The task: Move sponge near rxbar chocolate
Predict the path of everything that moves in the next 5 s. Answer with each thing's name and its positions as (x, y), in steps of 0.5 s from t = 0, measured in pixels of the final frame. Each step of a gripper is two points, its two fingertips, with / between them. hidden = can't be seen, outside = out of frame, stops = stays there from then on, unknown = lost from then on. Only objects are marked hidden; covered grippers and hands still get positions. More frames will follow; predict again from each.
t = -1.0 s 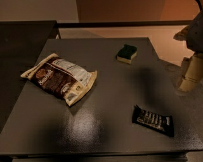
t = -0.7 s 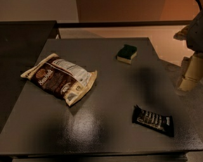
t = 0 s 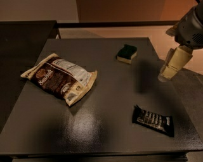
green and yellow sponge: (127, 54) (127, 54) (127, 54) (127, 54) (127, 54) (127, 54) (127, 54) (127, 54) (126, 55) (131, 56) (136, 60)
robot gripper: (162, 79)/(167, 32) (149, 69)/(158, 30) (137, 63)/(149, 29) (130, 62)/(142, 32) (124, 61)/(136, 35) (122, 62)/(134, 38) (121, 64)/(133, 40) (121, 63)/(132, 44) (123, 60)/(129, 48) (129, 62)/(133, 48) (136, 67)/(137, 50)

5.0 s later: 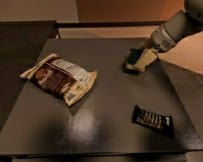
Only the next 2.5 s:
green and yellow sponge: (136, 60) (139, 67) (141, 77) (141, 87) (141, 91) (141, 93)
robot gripper: (136, 67)/(137, 50) (140, 76)/(138, 56) (143, 86)/(138, 64) (145, 97)/(137, 73) (145, 102)/(137, 78) (145, 104)/(137, 79)

